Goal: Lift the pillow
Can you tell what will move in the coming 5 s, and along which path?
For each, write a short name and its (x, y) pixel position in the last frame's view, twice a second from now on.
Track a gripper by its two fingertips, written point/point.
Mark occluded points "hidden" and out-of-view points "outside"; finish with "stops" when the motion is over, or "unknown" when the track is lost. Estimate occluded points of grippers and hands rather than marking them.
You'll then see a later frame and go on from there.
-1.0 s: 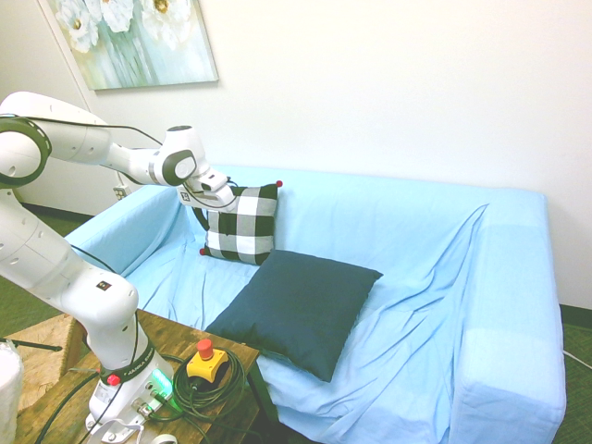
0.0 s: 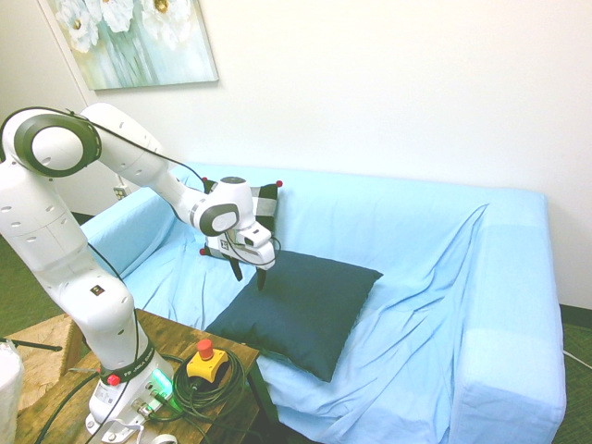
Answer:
teal pillow with striped front: (298, 308) (298, 308) (298, 308) (298, 308) (298, 308) (298, 307) (300, 299) (308, 273) (321, 240) (329, 229) (331, 226)
gripper: (260, 286)/(242, 278) (267, 316)/(247, 306) (270, 337)/(249, 326) (268, 364)/(248, 352) (273, 366)/(253, 355) (281, 350)/(262, 339) (294, 323)/(275, 313) (316, 270)/(295, 263) (334, 220)/(314, 217) (345, 194)/(325, 192) (351, 186)/(332, 185)

